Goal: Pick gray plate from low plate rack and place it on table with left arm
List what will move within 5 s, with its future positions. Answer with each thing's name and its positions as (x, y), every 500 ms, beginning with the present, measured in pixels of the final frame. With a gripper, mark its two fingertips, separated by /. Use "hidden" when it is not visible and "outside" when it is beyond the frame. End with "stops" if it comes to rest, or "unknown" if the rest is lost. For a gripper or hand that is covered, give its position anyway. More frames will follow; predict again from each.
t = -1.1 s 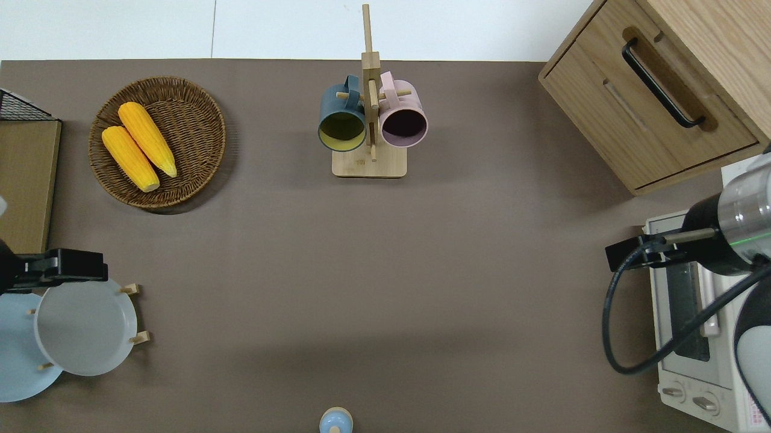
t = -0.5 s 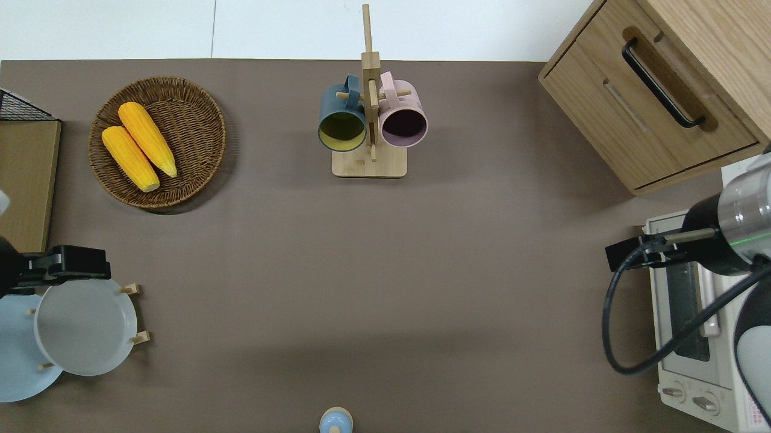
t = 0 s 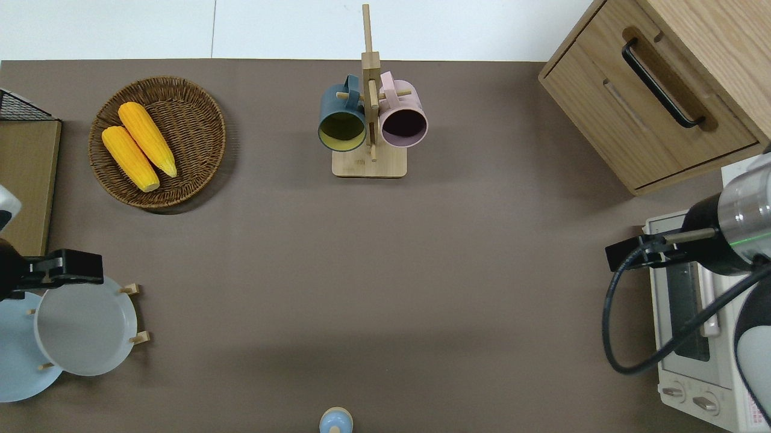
gray plate: (86, 324) (86, 324) (86, 324) (86, 324) (84, 324) (86, 322) (114, 314) (142, 306) (178, 304) (216, 311) (232, 319)
left gripper: (102, 273)/(100, 279) (94, 285)/(89, 291) (90, 297)/(82, 303) (88, 311)/(76, 314) (75, 319)/(61, 322) (73, 311)/(62, 316) (88, 308)/(79, 313) (103, 305)/(96, 309) (136, 304)/(129, 309) (181, 309)/(175, 313) (195, 305)/(190, 309)

